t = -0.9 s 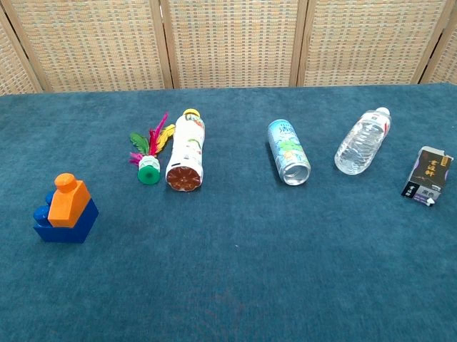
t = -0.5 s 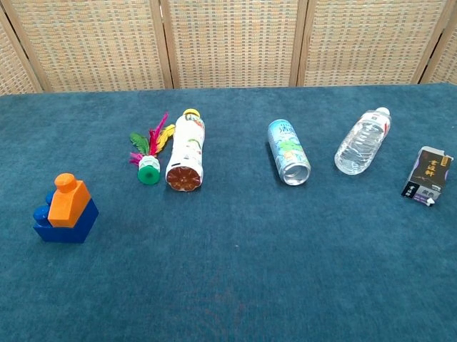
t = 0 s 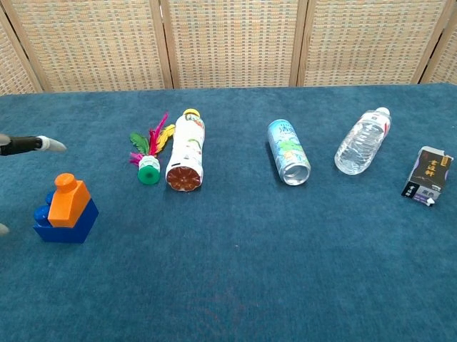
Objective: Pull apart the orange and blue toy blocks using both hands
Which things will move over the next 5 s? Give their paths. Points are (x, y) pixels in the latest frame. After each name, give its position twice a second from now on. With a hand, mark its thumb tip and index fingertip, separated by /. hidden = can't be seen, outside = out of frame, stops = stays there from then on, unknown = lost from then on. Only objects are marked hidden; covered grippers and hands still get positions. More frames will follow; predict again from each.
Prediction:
orange toy block: (69, 201) (69, 201) (69, 201) (65, 195) (72, 144) (98, 69) (184, 53) (232, 47) (240, 53) (241, 63) (240, 66)
blue toy block: (66, 218) (66, 218) (66, 218) (62, 214) (81, 167) (129, 89) (215, 66) (265, 53) (274, 57) (275, 64) (273, 67)
left robot hand: (7, 230)/(65, 148) (49, 229)/(97, 157) (62, 223)/(95, 176) (64, 217)/(82, 180) (75, 159)/(87, 128) (103, 65)/(112, 54) (189, 42)/(193, 45) (237, 31)/(238, 42) (245, 37)/(245, 50) (246, 47)/(246, 59) (245, 50)/(245, 62)
right robot hand: outside outside outside outside outside outside outside (384, 93)/(368, 0) (352, 98)/(323, 0) (315, 97)/(280, 15) (300, 95)/(274, 29)

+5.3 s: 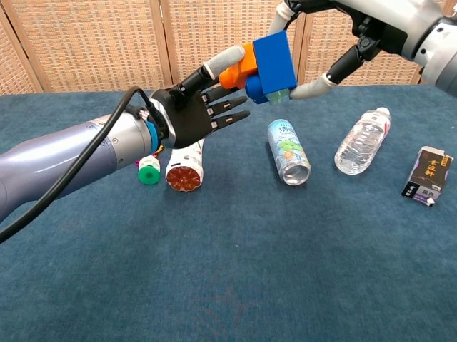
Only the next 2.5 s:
orange toy block: (239, 67) (235, 66) (228, 70) (164, 53) (103, 61) (147, 155)
blue toy block: (271, 68) (268, 67) (273, 58) (323, 51) (358, 158) (323, 245)
left robot hand: (243, 51)/(244, 63) (240, 50)/(241, 62) (231, 52)/(231, 64) (161, 35)/(163, 44) (108, 61)/(109, 45) (50, 88)/(44, 18)
right robot hand: (291, 95)/(271, 37) (285, 91)/(267, 35) (291, 79)/(276, 24) (341, 73)/(327, 16) (398, 131)/(351, 43) (429, 124)/(381, 30)

